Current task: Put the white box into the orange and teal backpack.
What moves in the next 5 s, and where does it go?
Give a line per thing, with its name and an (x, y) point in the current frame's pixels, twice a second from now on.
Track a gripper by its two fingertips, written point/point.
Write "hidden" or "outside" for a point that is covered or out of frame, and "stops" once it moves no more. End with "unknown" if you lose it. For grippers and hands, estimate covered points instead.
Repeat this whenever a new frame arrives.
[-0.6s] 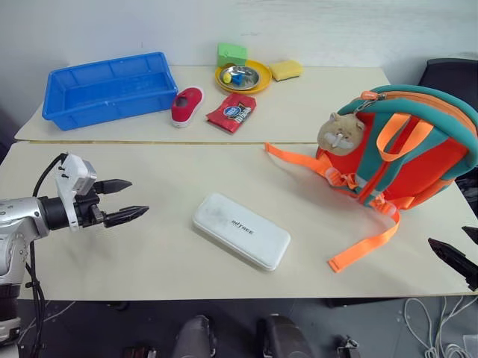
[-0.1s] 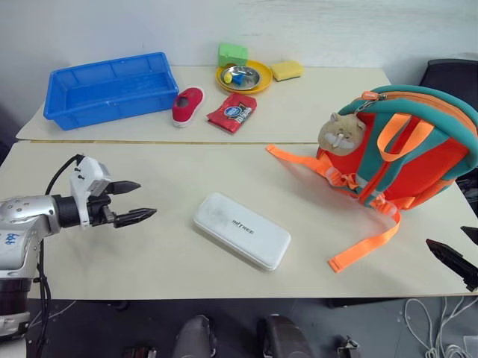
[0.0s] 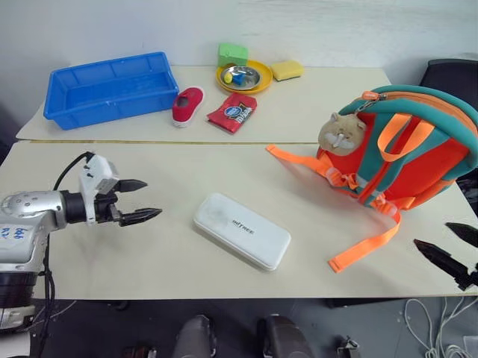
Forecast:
white box: (242, 231) (246, 235) (249, 238) (254, 242) (255, 241) (256, 241) (256, 240) (258, 233) (247, 195) (236, 163) (233, 135)
left gripper: (162, 210)/(148, 184) (181, 215)/(173, 199) (199, 220)/(198, 215) (203, 233)/(203, 230) (204, 239)/(204, 236) (207, 240)/(204, 240) (217, 236)/(210, 240) (245, 231)/(238, 238) (232, 195)/(226, 201) (221, 166)/(216, 173) (219, 140)/(214, 148)
right gripper: (414, 239)/(445, 223) (361, 249)/(379, 239) (309, 258)/(313, 254) (310, 245)/(312, 242) (309, 243)/(310, 240) (306, 244)/(308, 241) (308, 250)/(309, 247) (305, 250)/(306, 247) (344, 244)/(353, 237) (361, 196)/(375, 191) (348, 156)/(362, 150)

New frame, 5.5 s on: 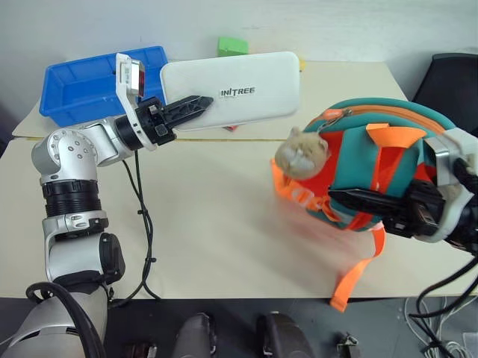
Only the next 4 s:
white box: (231, 91) (276, 132) (291, 151) hidden hidden hidden hidden hidden hidden
orange and teal backpack: (376, 162) (387, 201) (389, 199) (380, 187) (373, 186) (375, 186) (373, 186) (369, 186) (364, 186)
beige plush hamster keychain: (302, 154) (325, 205) (333, 205) (304, 184) (297, 179) (301, 175) (294, 179) (274, 196) (254, 212)
left gripper: (214, 99)/(208, 109) (247, 142)/(243, 144) (274, 165)/(274, 157) (316, 180)/(320, 159) (290, 177)/(298, 139) (293, 182)/(298, 143) (293, 192)/(293, 160) (258, 204)/(260, 173) (222, 217)/(228, 185)
right gripper: (328, 192)/(356, 167) (372, 245)/(390, 209) (366, 235)/(385, 201) (342, 224)/(363, 191) (337, 222)/(358, 189) (335, 222)/(357, 190) (348, 225)/(369, 194) (387, 231)/(402, 202) (425, 237)/(435, 210)

